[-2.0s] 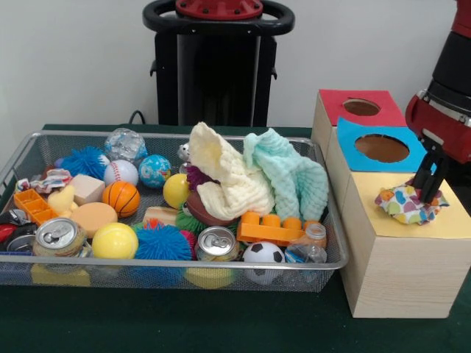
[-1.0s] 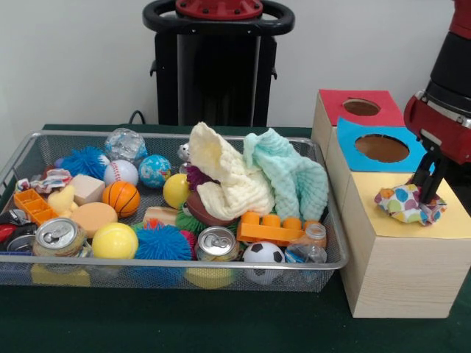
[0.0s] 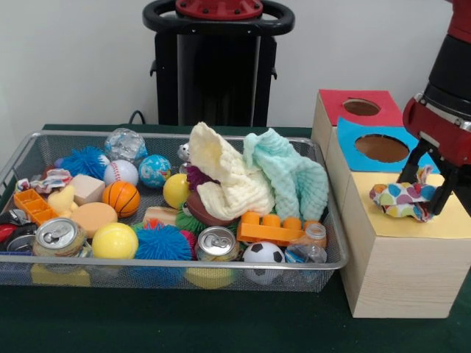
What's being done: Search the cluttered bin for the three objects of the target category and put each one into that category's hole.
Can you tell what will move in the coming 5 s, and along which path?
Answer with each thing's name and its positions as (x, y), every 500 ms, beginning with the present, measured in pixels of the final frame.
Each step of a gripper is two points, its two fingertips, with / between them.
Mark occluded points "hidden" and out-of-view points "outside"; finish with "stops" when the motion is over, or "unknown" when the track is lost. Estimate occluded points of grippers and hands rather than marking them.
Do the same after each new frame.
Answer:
gripper: (424, 203)/(402, 185) (422, 204)/(401, 186) (423, 203)/(402, 185) (430, 193)/(407, 176) (429, 188)/(406, 171) (428, 188)/(405, 171) (408, 182)/(387, 165) (392, 169)/(382, 161) (390, 156)/(390, 156) stops

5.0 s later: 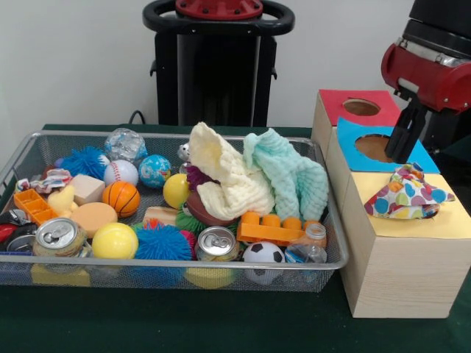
gripper: (389, 153)/(389, 153) (386, 156)/(386, 156) (380, 165)/(380, 165) (371, 177)/(371, 177) (368, 181)/(368, 181) (365, 188)/(365, 188) (368, 189)/(368, 189) (368, 187)/(368, 187) (377, 174)/(377, 174) (386, 158)/(386, 158) (391, 152)/(391, 152)

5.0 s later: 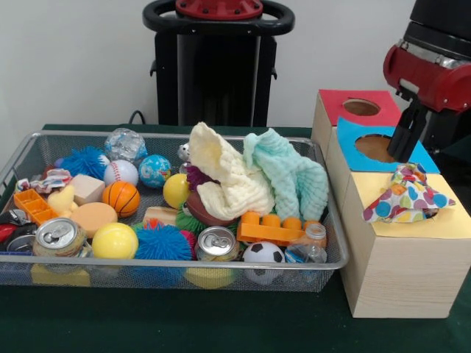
crumpled polka-dot paper: (408, 197) (408, 197) (408, 197) (411, 197) (417, 194) (417, 195) (415, 196) (411, 196) stops
gripper: (391, 152)/(391, 152) (385, 161)/(385, 161) (376, 174)/(376, 174) (381, 184)/(381, 184) (397, 186)/(397, 186) (398, 179)/(398, 179) (395, 174)/(395, 174) (391, 165)/(391, 165) (394, 158)/(394, 158) (390, 163)/(390, 163) (380, 175)/(380, 175)

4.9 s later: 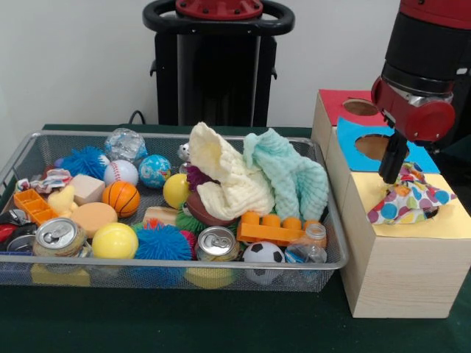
gripper: (383, 172)/(383, 172) (377, 180)/(377, 180) (377, 182)/(377, 182) (380, 179)/(380, 179) (398, 159)/(398, 159) (408, 148)/(408, 148) (422, 161)/(422, 161) (430, 183)/(430, 183) (424, 189)/(424, 189) (420, 189)/(420, 189) (415, 188)/(415, 188)

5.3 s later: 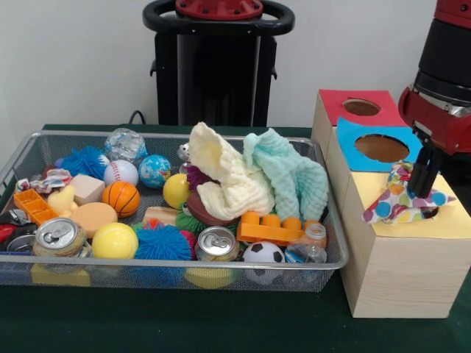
crumpled polka-dot paper: (406, 197) (405, 199) (409, 200) (412, 203) (412, 207) (412, 204) (408, 186) (403, 175) (408, 182) (411, 190) (408, 193)
gripper: (412, 187)/(412, 187) (405, 194)/(405, 194) (403, 213)/(403, 213) (409, 222)/(409, 222) (412, 226)/(412, 226) (412, 225)/(412, 225) (412, 196)/(412, 196) (409, 180)/(409, 180) (405, 192)/(405, 192) (383, 230)/(383, 230) (384, 234)/(384, 234)

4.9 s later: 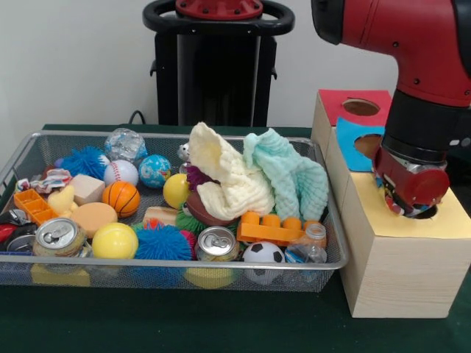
crumpled polka-dot paper: (408, 193) (409, 193) (405, 181) (378, 159) stops
gripper: (383, 232)/(383, 232) (386, 235)/(386, 235) (388, 208)/(388, 208) (384, 182)/(384, 182) (372, 178)/(372, 178) (368, 175)/(368, 175) (359, 161)/(359, 161) (357, 125)/(357, 125) (351, 95)/(351, 95) (372, 95)/(355, 86) (380, 94)/(363, 84)

